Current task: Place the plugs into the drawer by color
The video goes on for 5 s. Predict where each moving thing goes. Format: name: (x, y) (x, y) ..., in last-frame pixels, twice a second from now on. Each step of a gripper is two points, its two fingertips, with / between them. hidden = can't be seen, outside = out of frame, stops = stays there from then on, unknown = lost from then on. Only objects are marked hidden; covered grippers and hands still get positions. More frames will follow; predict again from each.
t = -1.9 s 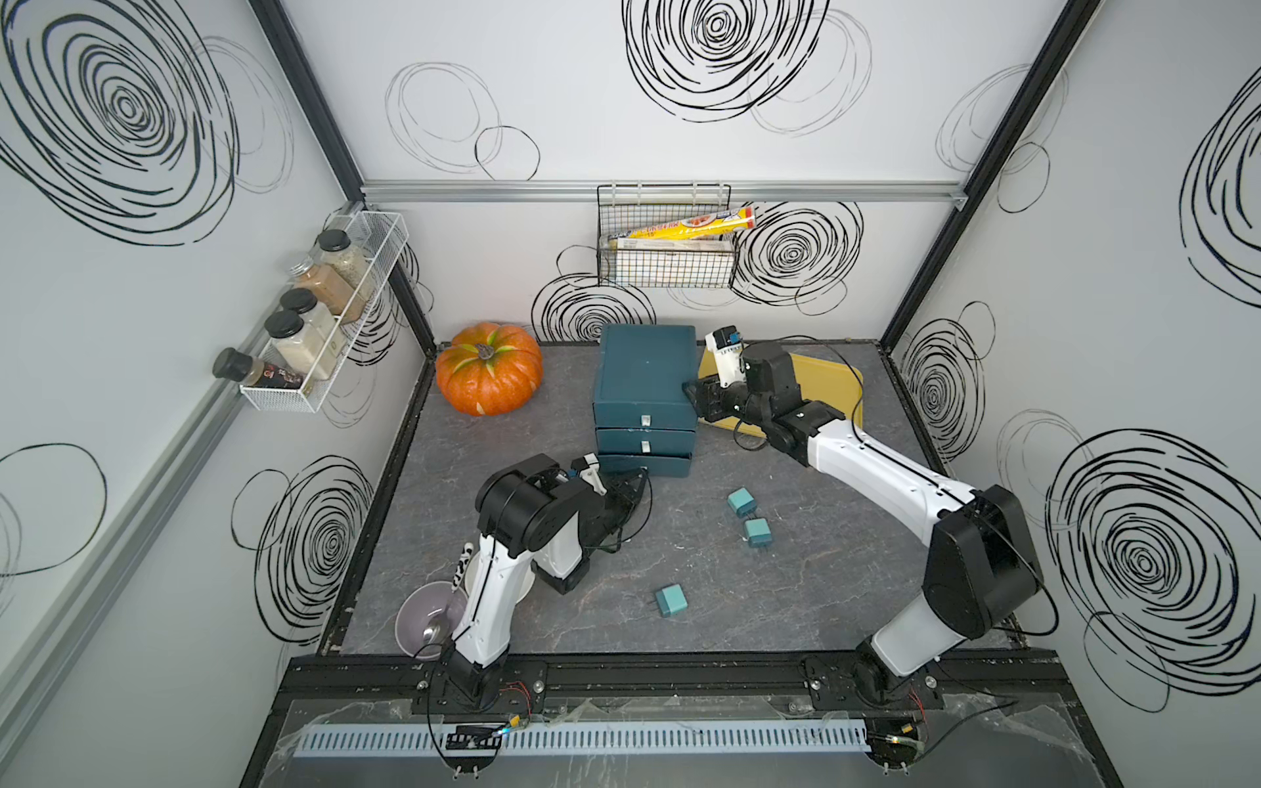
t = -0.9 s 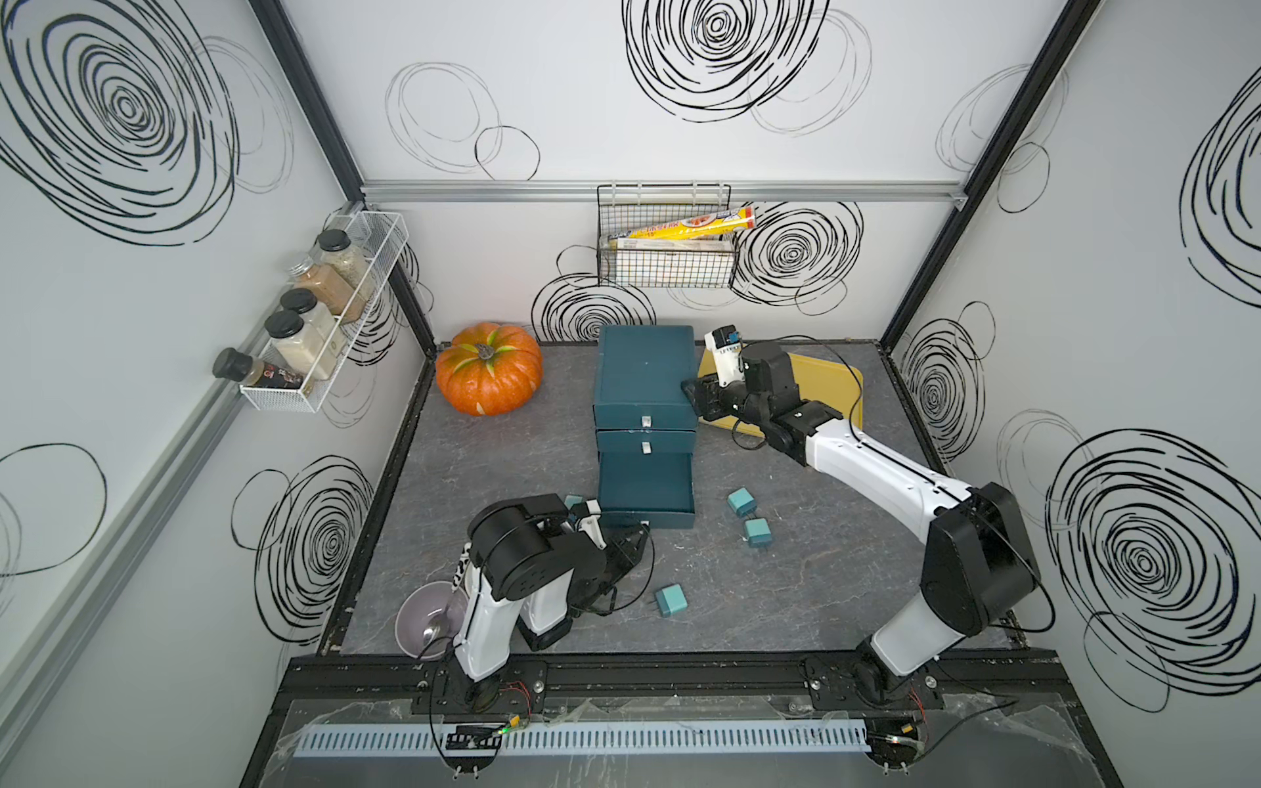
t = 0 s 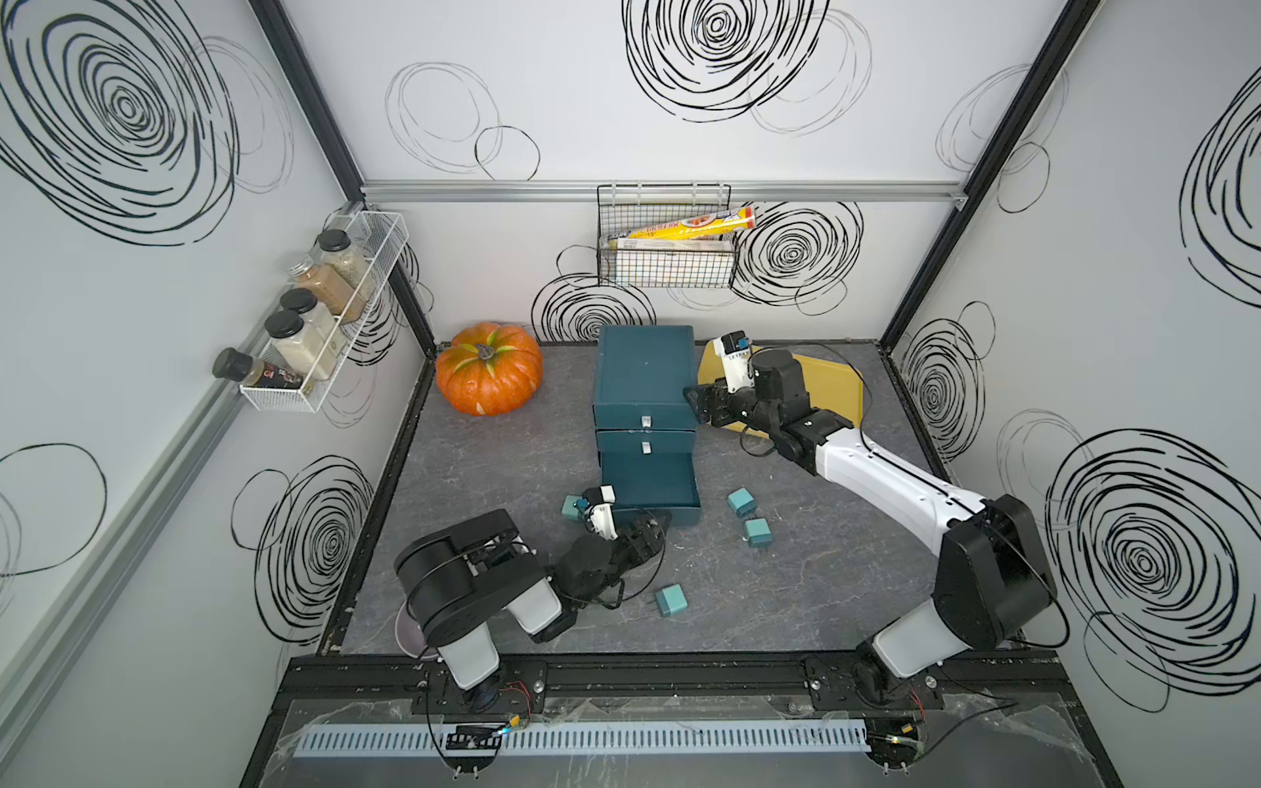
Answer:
robot's left gripper: (652, 524)/(670, 514) (646, 532)/(670, 523) (644, 526)/(677, 520) (646, 547)/(688, 571) (643, 580)/(681, 618) (658, 589)/(680, 615) (661, 591)/(680, 611) (632, 504)/(656, 508) (607, 485)/(631, 484) (622, 481)/(645, 487) (641, 469)/(654, 489)
robot's right gripper: (684, 392)/(715, 383) (688, 400)/(719, 390) (698, 420)/(730, 409) (723, 456)/(755, 443) (726, 459)/(758, 447) (726, 459)/(758, 447) (726, 468)/(756, 456) (709, 502)/(721, 472) (701, 497)/(720, 474) (710, 486)/(733, 464) (719, 484)/(743, 460)

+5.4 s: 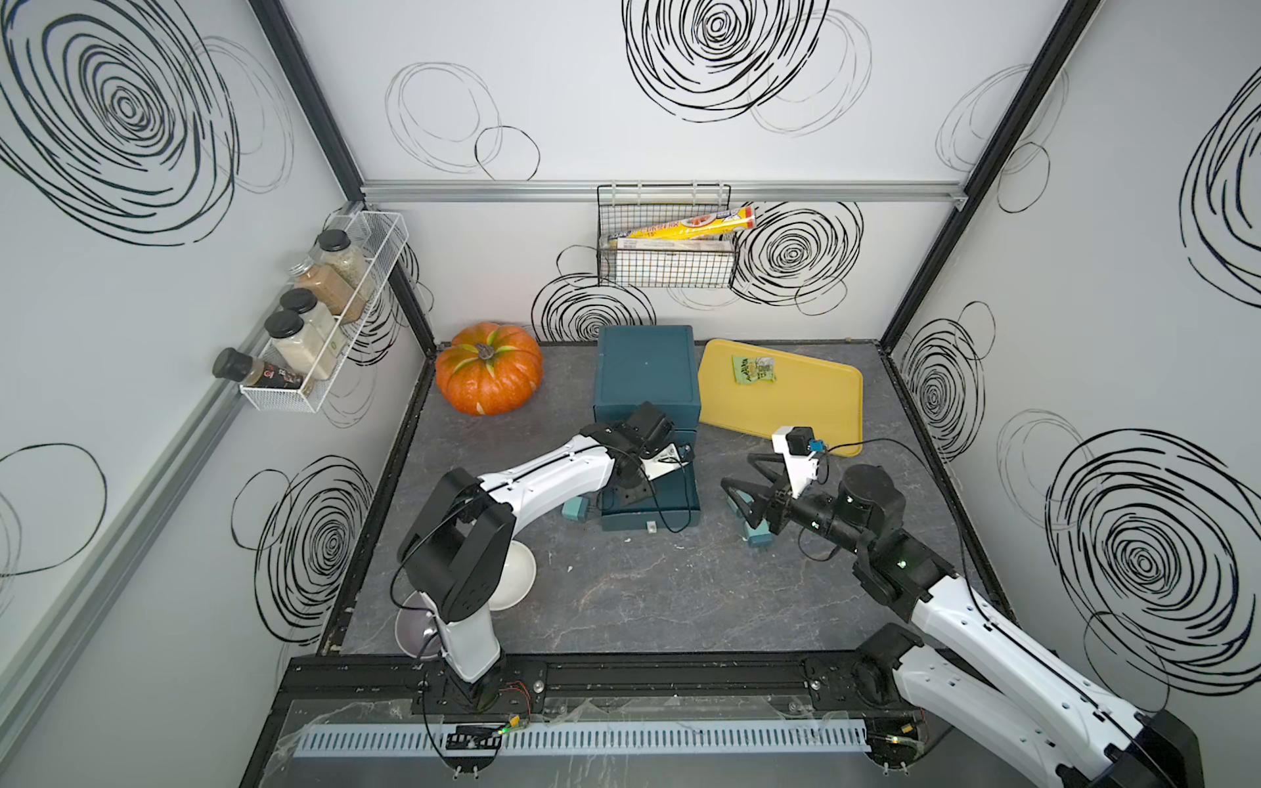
robot's left gripper: (631, 468)/(638, 490) (627, 479)/(634, 500) (628, 475)/(638, 505) (632, 446)/(651, 492) (603, 421)/(654, 438) (595, 479)/(638, 486) (594, 487)/(635, 495) (590, 486)/(630, 499) stops
robot's right gripper: (721, 483)/(746, 459) (722, 483)/(747, 460) (722, 483)/(748, 459) (719, 484)/(745, 462) (740, 492)/(779, 486) (744, 535)/(776, 529) (747, 533)/(767, 529) (708, 463)/(724, 453) (668, 496)/(675, 475) (658, 510)/(662, 490) (660, 512)/(663, 492)

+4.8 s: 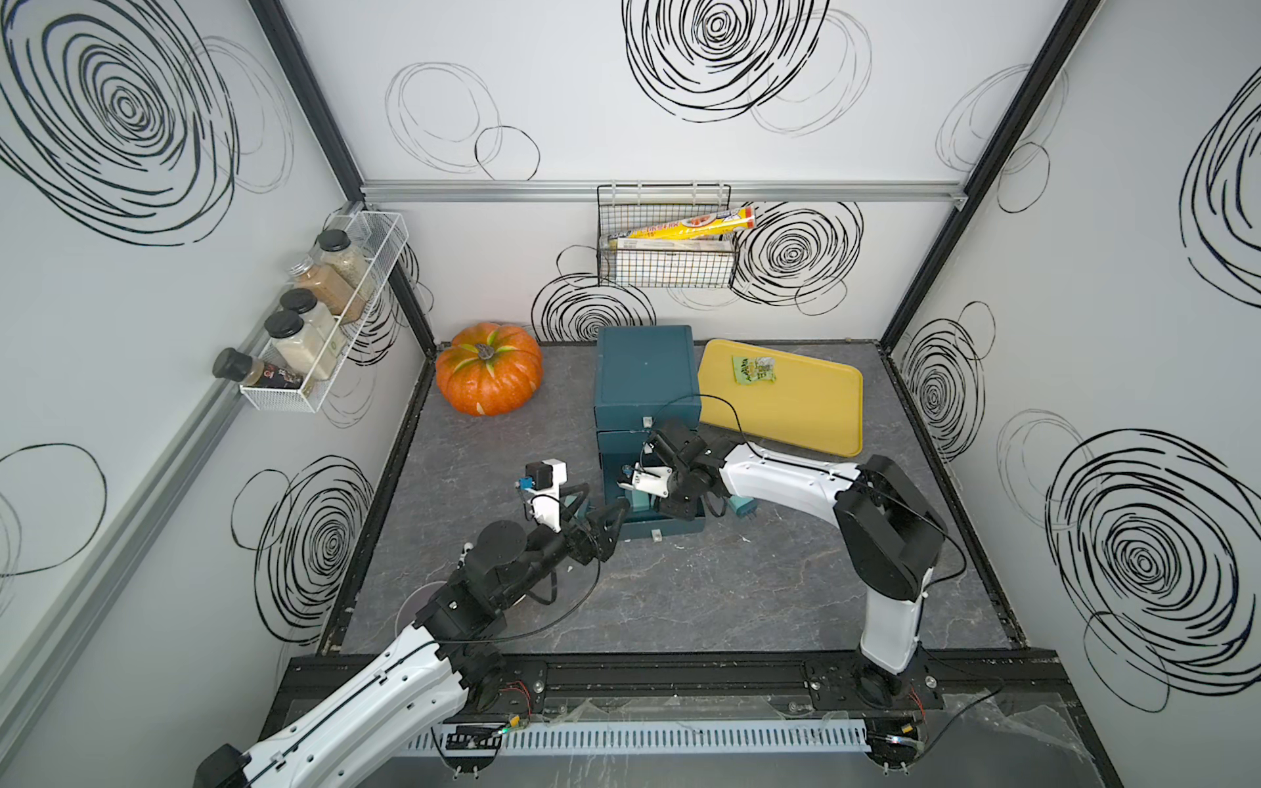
robot's left gripper: (589, 487)/(628, 502) (588, 488)/(627, 503) (588, 488)/(627, 503) (586, 486)/(626, 502) (586, 486)/(625, 501) (588, 488)/(627, 502) (588, 488)/(627, 502) (580, 487)/(618, 498) stops
robot's right gripper: (660, 511)/(664, 490) (660, 511)/(663, 491) (657, 508)/(665, 474) (672, 484)/(692, 450) (738, 489)/(774, 473) (730, 503)/(758, 490) (734, 507)/(751, 498) (666, 489)/(678, 471) (640, 511)/(646, 492) (620, 516)/(625, 496) (623, 507)/(627, 488)

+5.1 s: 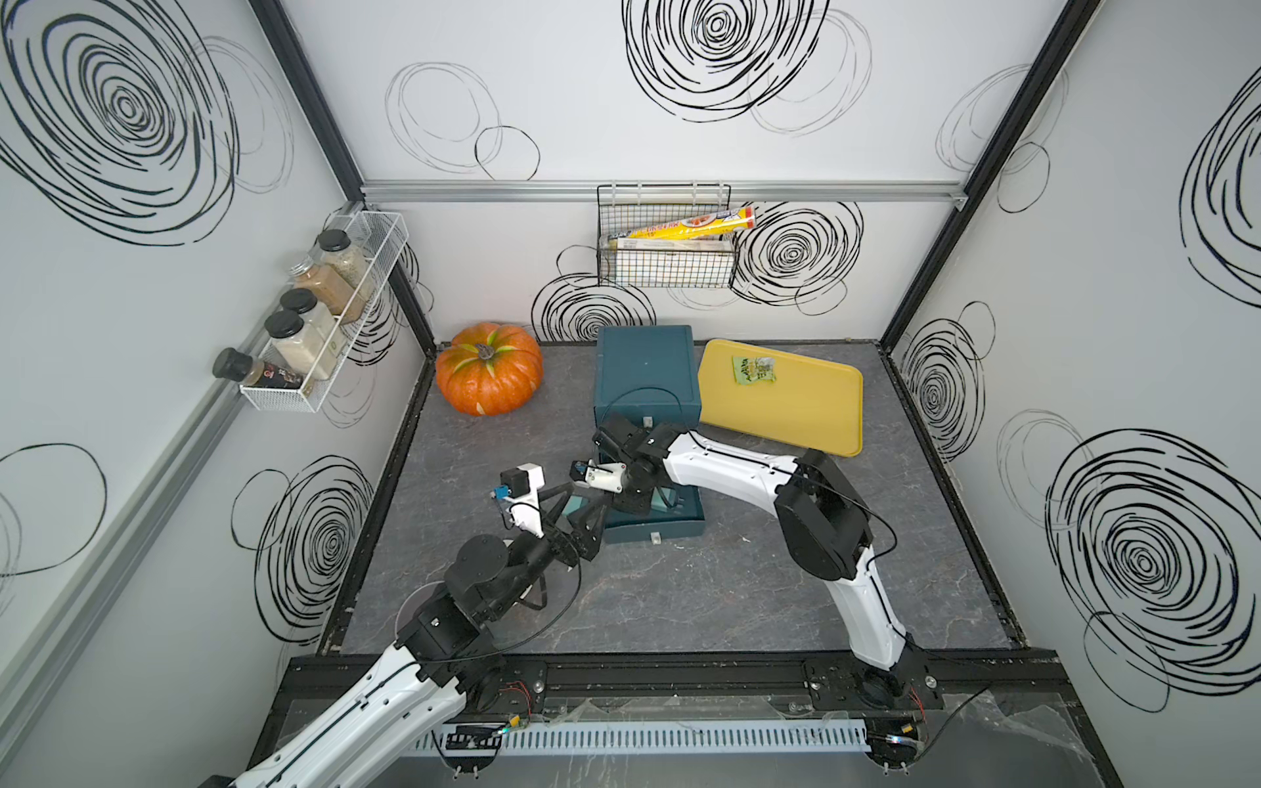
robot's left gripper: (572, 485)/(609, 497) (572, 485)/(609, 497) (575, 463)/(622, 474) (584, 469)/(615, 521) (567, 487)/(571, 541) (573, 475)/(573, 525) (582, 482)/(582, 530) (581, 484)/(583, 518) (585, 487)/(588, 509) (616, 438)/(624, 464) (676, 476)/(682, 501)
robot's right gripper: (624, 507)/(627, 487) (627, 514)/(633, 485) (649, 501)/(666, 467) (678, 504)/(701, 471) (690, 499)/(716, 464) (694, 499)/(718, 467) (695, 497)/(719, 466) (696, 495)/(721, 464) (700, 495)/(725, 463) (709, 492)/(736, 461) (768, 479)/(797, 459)

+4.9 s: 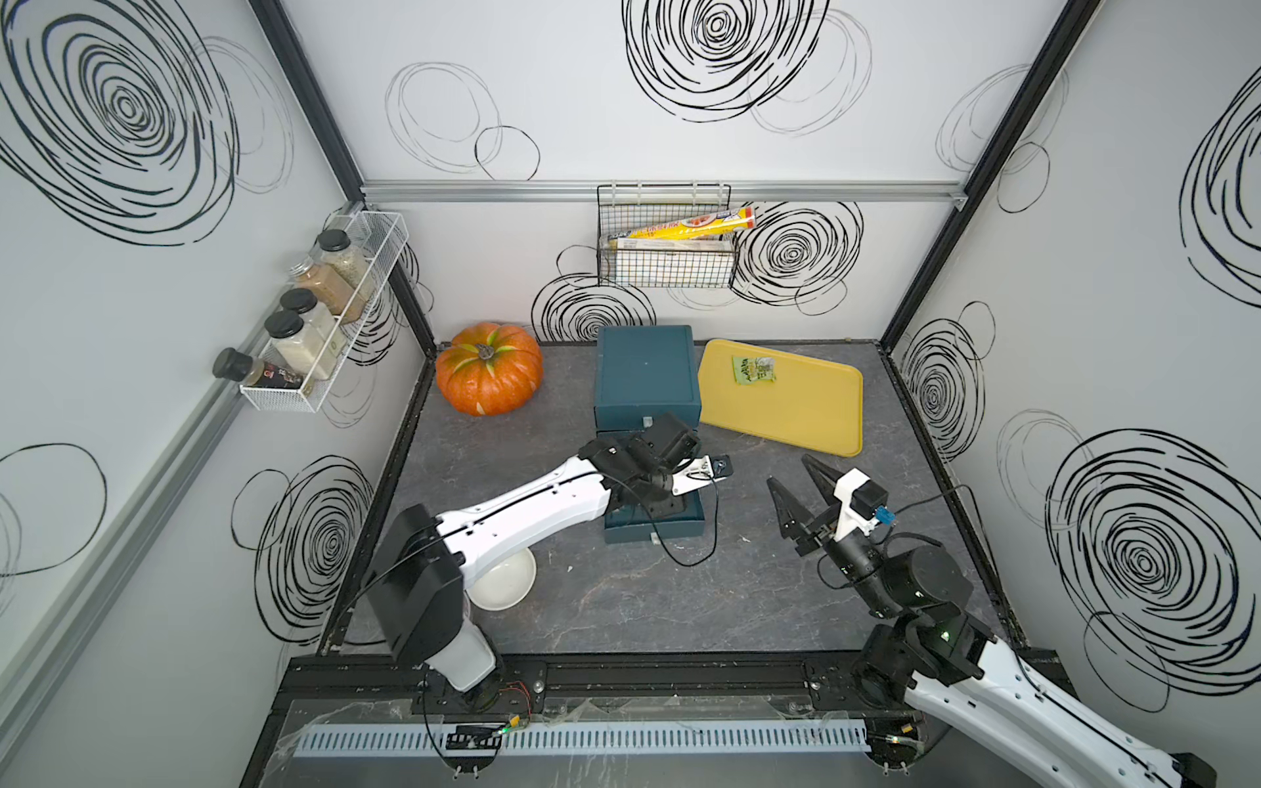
dark teal drawer: (652, 496) (652, 496) (652, 496) (652, 496) (652, 496) (652, 496) (652, 494) (649, 458) (648, 437) stops
teal cube plug: hidden hidden (640, 492) (640, 492) (640, 492) (640, 492) (640, 489) (639, 467) hidden hidden hidden
teal cube plug: hidden (662, 498) (662, 498) (662, 498) (662, 498) (662, 498) (662, 496) (662, 470) hidden hidden hidden
teal cube plug: hidden (615, 502) (615, 504) (617, 512) (617, 512) (617, 512) (617, 510) (615, 469) hidden hidden hidden
robot's left gripper: (672, 473)/(678, 498) (682, 475)/(687, 498) (678, 467)/(684, 490) (674, 463)/(682, 495) (638, 361)/(688, 391) (577, 363)/(616, 359) (597, 374)/(624, 372) (598, 379)/(615, 377) (598, 382)/(618, 380) (567, 400)/(616, 397) (497, 473)/(549, 473)
robot's right gripper: (765, 481)/(797, 458) (757, 480)/(785, 461) (749, 485)/(780, 462) (741, 489)/(778, 460) (706, 494)/(737, 463) (639, 564)/(649, 533) (637, 558)/(649, 529) (632, 511)/(649, 483) (637, 483)/(656, 456) (648, 484)/(683, 445) (736, 472)/(787, 455)

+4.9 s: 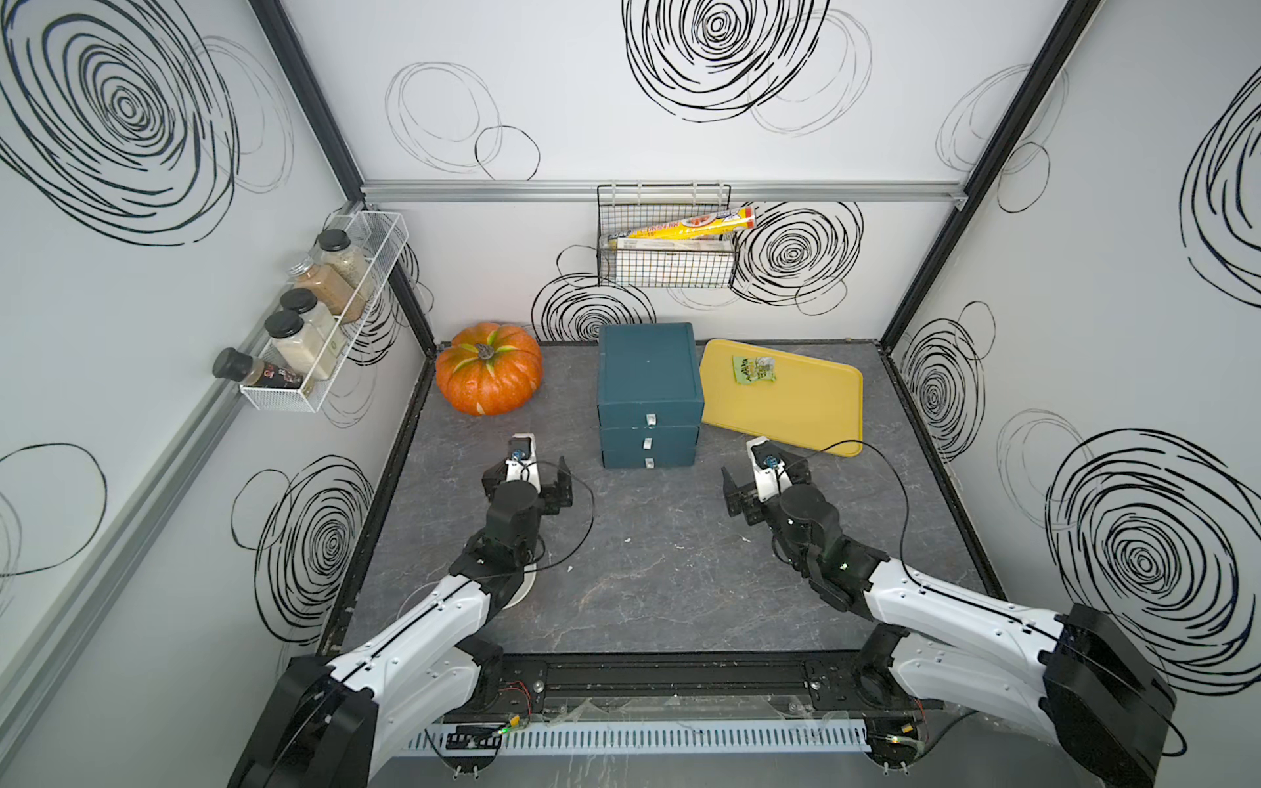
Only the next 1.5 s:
robot's left gripper: (507, 460)/(560, 459) (479, 462)/(530, 459) (484, 448)/(531, 446) (484, 446)/(532, 444)
robot's right gripper: (722, 470)/(773, 450) (793, 475)/(845, 468) (823, 453)/(874, 459) (811, 447)/(861, 448)

